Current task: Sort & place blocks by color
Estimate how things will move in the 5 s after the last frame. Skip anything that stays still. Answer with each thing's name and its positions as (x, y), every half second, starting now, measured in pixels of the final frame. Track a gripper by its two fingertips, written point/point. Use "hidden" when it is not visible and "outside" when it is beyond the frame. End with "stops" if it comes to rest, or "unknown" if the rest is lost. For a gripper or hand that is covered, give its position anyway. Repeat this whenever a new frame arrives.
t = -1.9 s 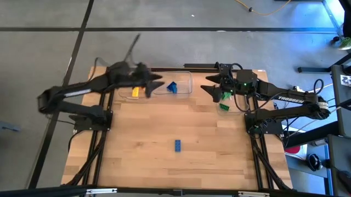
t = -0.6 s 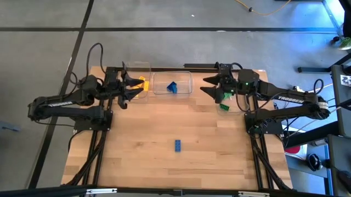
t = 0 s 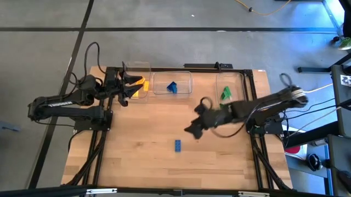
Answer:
blue brick: (178, 146) hidden hidden hidden hidden (198, 131) (185, 107) (181, 97) stops
robot's right gripper: (185, 129)/(192, 122) (171, 147)/(183, 142) (174, 149)/(186, 146) (181, 148)/(186, 147) (195, 146)/(199, 143) (198, 135)/(200, 133) (185, 111)/(184, 108) (180, 102)/(179, 98) stops

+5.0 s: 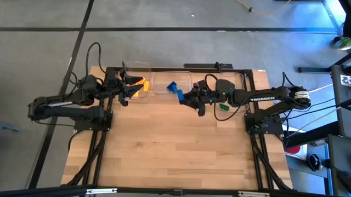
blue brick: (180, 95) (178, 78) (178, 81) (178, 82) (187, 87) stops
robot's left gripper: (143, 78)/(143, 84) (143, 78)/(143, 84) (143, 78)/(143, 84) (143, 78)/(143, 84) (143, 78)/(143, 84) (143, 82)/(143, 89) (144, 83)/(143, 89) (135, 92)/(135, 92) (134, 104)/(134, 104) (139, 112)/(139, 112) (140, 116)/(140, 116)
robot's right gripper: (180, 102)/(179, 98) (177, 84)/(179, 81) (178, 85)/(181, 82) (179, 85)/(182, 83) (176, 84)/(184, 79) (187, 95)/(190, 87) (190, 98)/(190, 91) (191, 100)/(190, 93) (191, 99)/(190, 93) (191, 98)/(190, 93) (191, 102)/(191, 97)

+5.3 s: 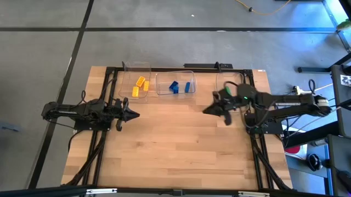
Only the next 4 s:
robot's right gripper: (202, 111)/(202, 111) (222, 116)/(222, 116) (221, 123)/(221, 123) stops

